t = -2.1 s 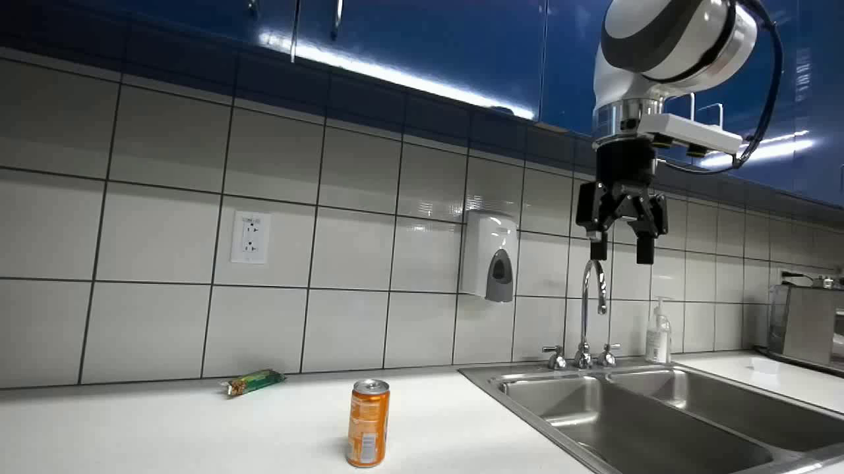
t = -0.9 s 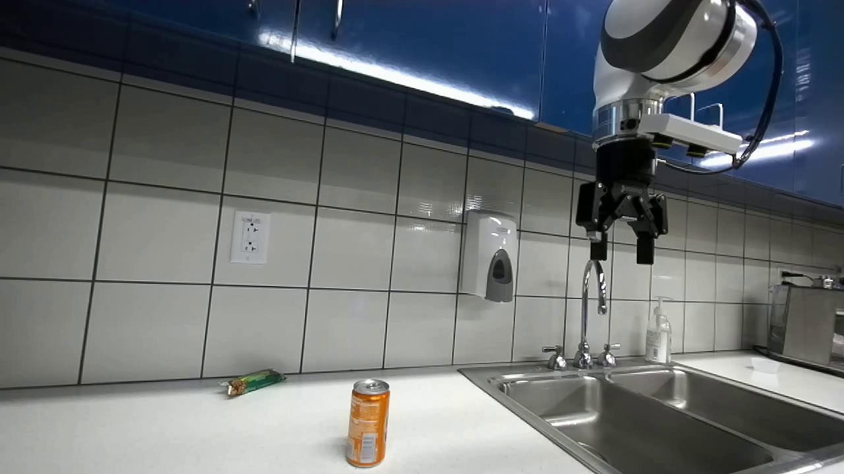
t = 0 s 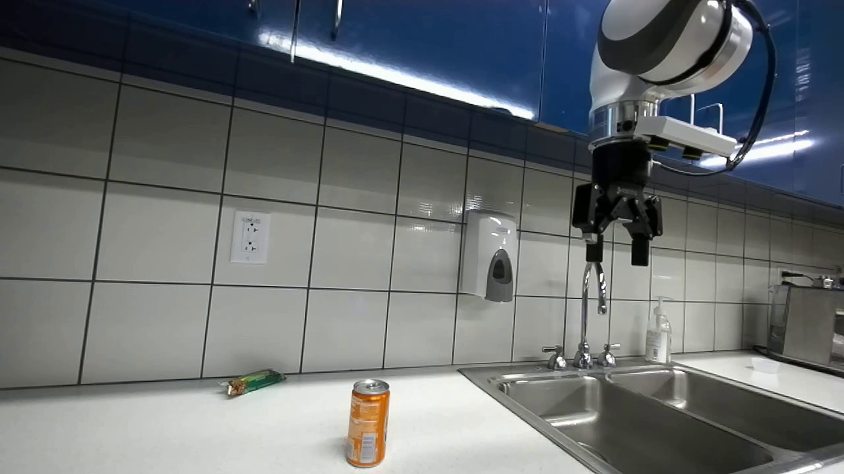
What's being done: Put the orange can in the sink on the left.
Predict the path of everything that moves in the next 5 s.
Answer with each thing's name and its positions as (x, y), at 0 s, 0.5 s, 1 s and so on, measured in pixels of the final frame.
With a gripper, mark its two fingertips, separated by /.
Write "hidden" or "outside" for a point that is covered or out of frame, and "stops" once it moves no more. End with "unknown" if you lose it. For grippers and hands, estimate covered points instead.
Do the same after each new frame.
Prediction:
gripper: (636, 265)/(597, 262) (613, 274)/(577, 273) (580, 290)/(547, 293) (548, 303)/(516, 309) (514, 312)/(481, 321) (484, 324)/(449, 334) (459, 342)/(424, 355) (432, 358)/(396, 372) (409, 374)/(372, 391) (400, 385)/(363, 402) (393, 392)/(355, 409)

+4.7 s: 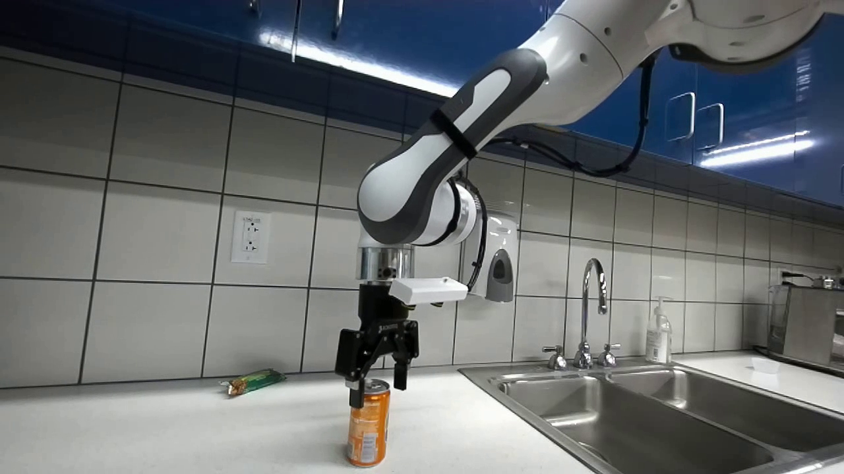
orange can: (368, 423) (368, 423) (368, 423) (368, 422) (366, 412) (378, 395) (406, 382) (441, 375) (482, 368) (525, 362) (558, 363)
gripper: (397, 387)/(360, 404) (392, 395)/(354, 412) (388, 409)/(357, 424) (385, 412)/(360, 425) (382, 403)/(357, 414) (391, 387)/(367, 397) (420, 375)/(397, 384) (452, 370)/(430, 377) (495, 365)/(473, 370) (540, 358)/(518, 362) (572, 357)/(549, 360)

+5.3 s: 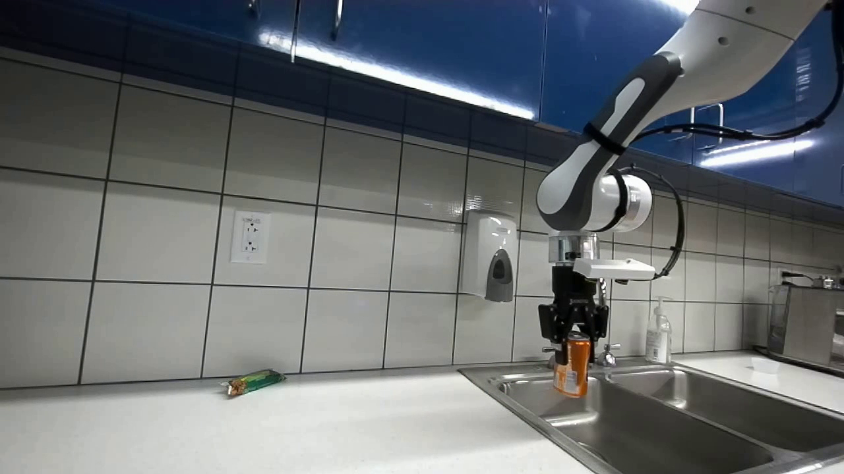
orange can: (572, 365) (596, 372) (611, 382) (625, 392) (638, 404) (633, 421) (628, 438) (626, 453) (629, 465) (632, 471) (633, 473)
gripper: (586, 361)/(563, 364) (610, 370)/(585, 372) (626, 379)/(600, 380) (649, 391)/(621, 392) (653, 401)/(625, 401) (639, 408)/(612, 408) (637, 430)/(611, 431) (642, 450)/(615, 451) (643, 464)/(616, 465) outside outside

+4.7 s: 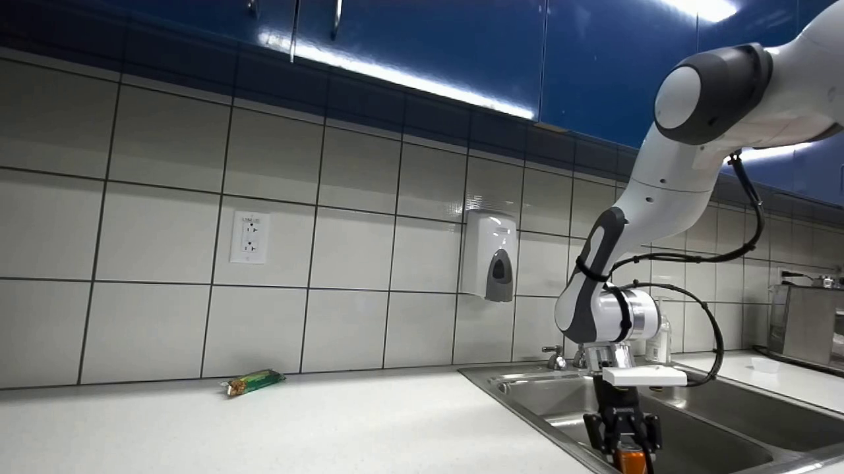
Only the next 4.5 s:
gripper: outside outside outside (656, 473)/outside (649, 453)/(608, 454) (645, 429)/(604, 429) (633, 401)/(593, 401) (615, 386)/(577, 389) (591, 378)/(556, 384) (571, 374)/(540, 383)

